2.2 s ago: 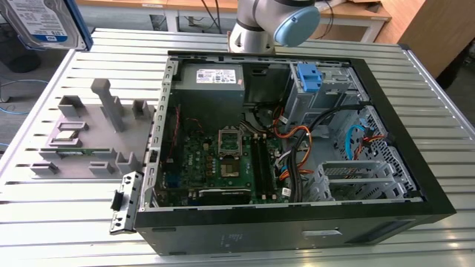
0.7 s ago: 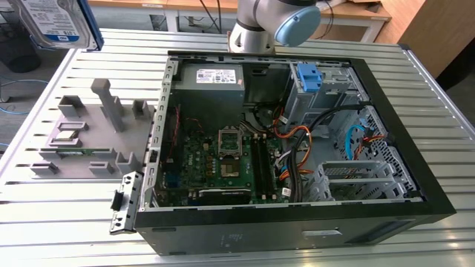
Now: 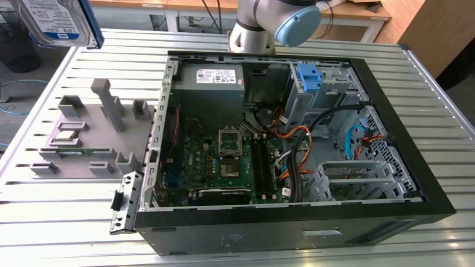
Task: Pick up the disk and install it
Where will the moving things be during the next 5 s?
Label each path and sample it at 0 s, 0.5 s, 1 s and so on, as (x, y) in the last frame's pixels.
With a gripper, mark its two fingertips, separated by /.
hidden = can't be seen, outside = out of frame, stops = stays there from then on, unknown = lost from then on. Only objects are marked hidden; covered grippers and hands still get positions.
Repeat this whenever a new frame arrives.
hard disk in blue caddy: (54, 7) (53, 5) (55, 3) (61, 3) (70, 3) (80, 4) (91, 4) (105, 5) (117, 5) (130, 6) (142, 6)

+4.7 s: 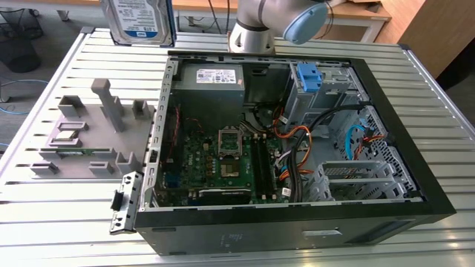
hard disk in blue caddy: (136, 6) (147, 6) (159, 6) (172, 7) (185, 7) (197, 8) (207, 8) (213, 8) (213, 9) (214, 11) (215, 13)

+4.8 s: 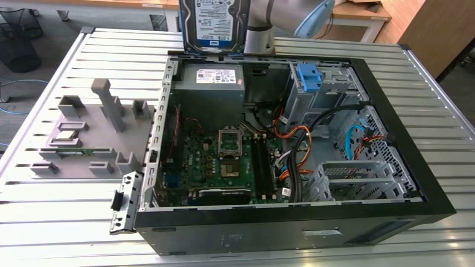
hard disk in blue caddy: (215, 12) (216, 15) (220, 17) (228, 19) (236, 21) (241, 23) (246, 26) (251, 28) (255, 32) (260, 35) (265, 37)
gripper: outside outside outside outside outside outside outside outside/(251, 1) outside/(256, 4) outside/(262, 7) (266, 0)/(268, 10)

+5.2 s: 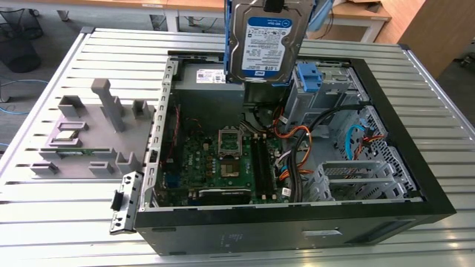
hard disk in blue caddy: (267, 39) (273, 41) (280, 43) (286, 45) (291, 47) (295, 50) (300, 50) (305, 49) (309, 52) (314, 55) (318, 57)
gripper: (268, 1)/(270, 12) (275, 4)/(277, 14) (282, 7)/(284, 17) (288, 10)/(292, 20) (294, 12)/(298, 23) (299, 15)/(303, 26) (300, 15)/(304, 26) (309, 15)/(313, 27) (317, 17)/(322, 28) (321, 19)/(326, 31) (324, 23)/(329, 35)

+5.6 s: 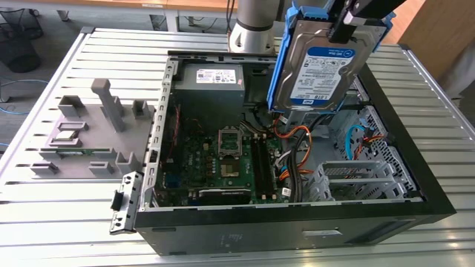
hard disk in blue caddy: (324, 61) (327, 66) (330, 72) (333, 78) (336, 83) (342, 87) (348, 89) (357, 91) (370, 93) (382, 94) (394, 96)
gripper: (329, 28)/(334, 41) (333, 33)/(339, 46) (337, 38)/(343, 52) (341, 44)/(348, 58) (346, 49)/(353, 65) (350, 53)/(358, 69) (358, 55)/(366, 71) (370, 57)/(379, 72) (384, 58)/(393, 74) (398, 59)/(408, 75) (412, 61)/(423, 76)

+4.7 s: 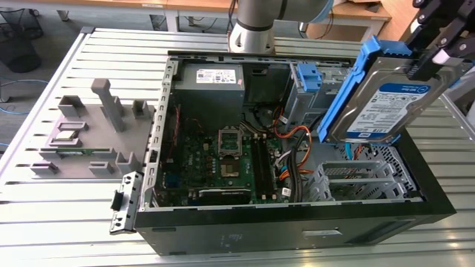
hard disk in blue caddy: (387, 95) (399, 96) (406, 99) (409, 104) (406, 109) (405, 111) (405, 114) (405, 119) (402, 122) (400, 125) (399, 127)
gripper: (404, 60)/(414, 76) (418, 61)/(430, 77) (426, 66)/(439, 82) (426, 70)/(438, 86) (423, 76)/(435, 92) (422, 78)/(434, 94) (423, 81)/(435, 97) (422, 86)/(434, 102) (420, 91)/(431, 108) (419, 93)/(430, 110) (415, 98)/(426, 115)

